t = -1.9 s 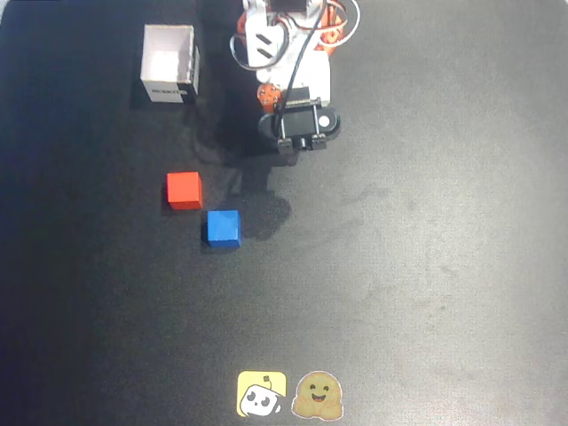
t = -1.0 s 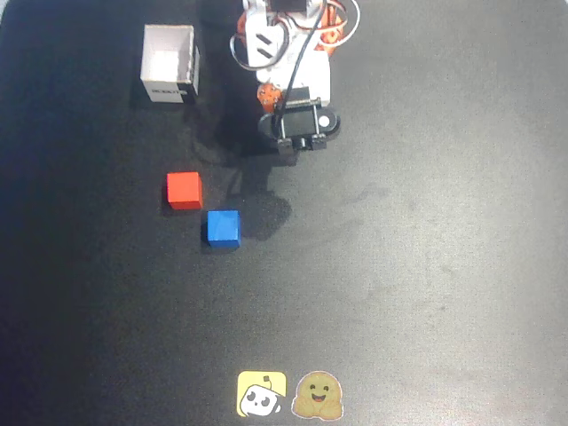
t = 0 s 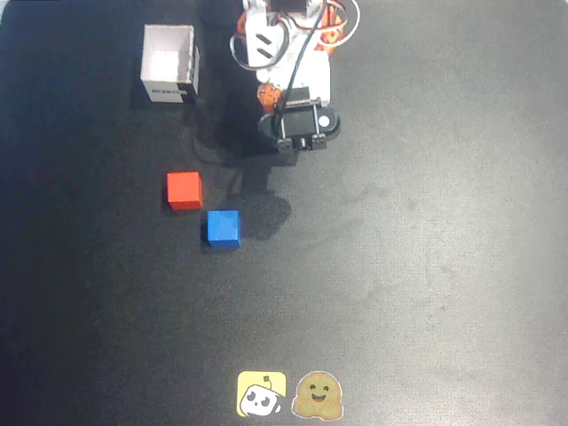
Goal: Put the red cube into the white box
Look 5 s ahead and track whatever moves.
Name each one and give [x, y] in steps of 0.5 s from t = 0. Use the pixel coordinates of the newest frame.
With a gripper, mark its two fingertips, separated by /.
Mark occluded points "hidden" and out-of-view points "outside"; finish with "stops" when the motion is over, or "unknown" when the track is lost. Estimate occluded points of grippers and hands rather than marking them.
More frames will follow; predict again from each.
gripper: [298, 149]/[298, 149] [298, 150]/[298, 150] [295, 160]/[295, 160] [248, 180]/[238, 179] [203, 196]/[182, 193] [187, 205]/[163, 202] [190, 205]/[161, 202] [202, 208]/[169, 205] [202, 207]/[167, 204] [198, 192]/[163, 188] [206, 184]/[172, 181]

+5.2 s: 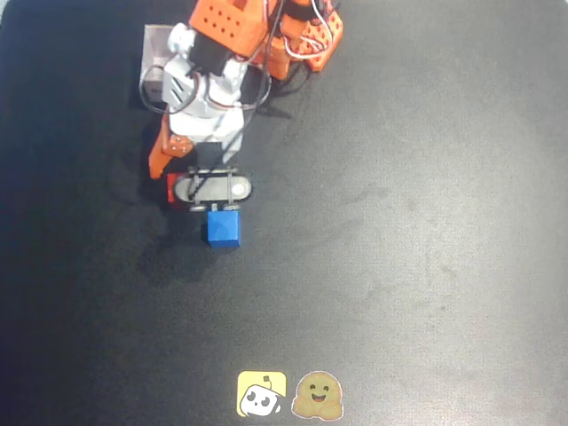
red cube: [185, 191] [185, 191] [185, 191] [185, 189] [178, 177] [167, 158] [157, 140] [150, 94] [152, 70] [156, 54] [160, 41]
gripper: [199, 184]/[166, 182] [199, 180]/[165, 178] [199, 183]/[165, 180] [202, 198]/[169, 196] [200, 197]/[181, 196] [193, 190]/[174, 188] [170, 160]/[150, 156] [163, 115]/[144, 108] [170, 74]/[152, 66] [169, 60]/[152, 50] [164, 62]/[147, 50]

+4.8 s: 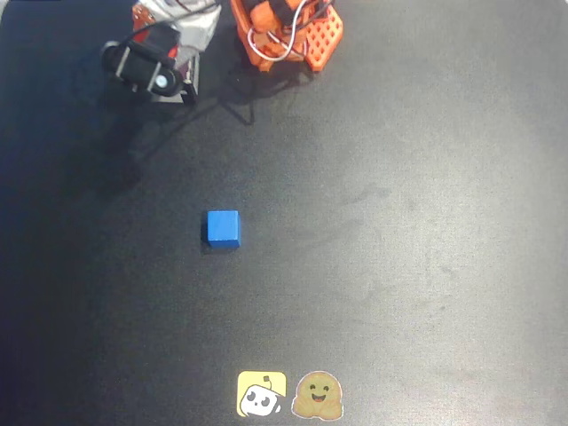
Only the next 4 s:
red cube: [158, 44] [163, 37] [168, 29] [172, 33] [173, 56] hidden [173, 62] stops
gripper: [167, 66]/[150, 55] [158, 55]/[142, 42] [174, 61]/[158, 49] [171, 56]/[155, 42] [164, 55]/[143, 37] [158, 60]/[157, 60] [230, 141]/[230, 141] [288, 151]/[288, 151] [292, 149]/[292, 149]

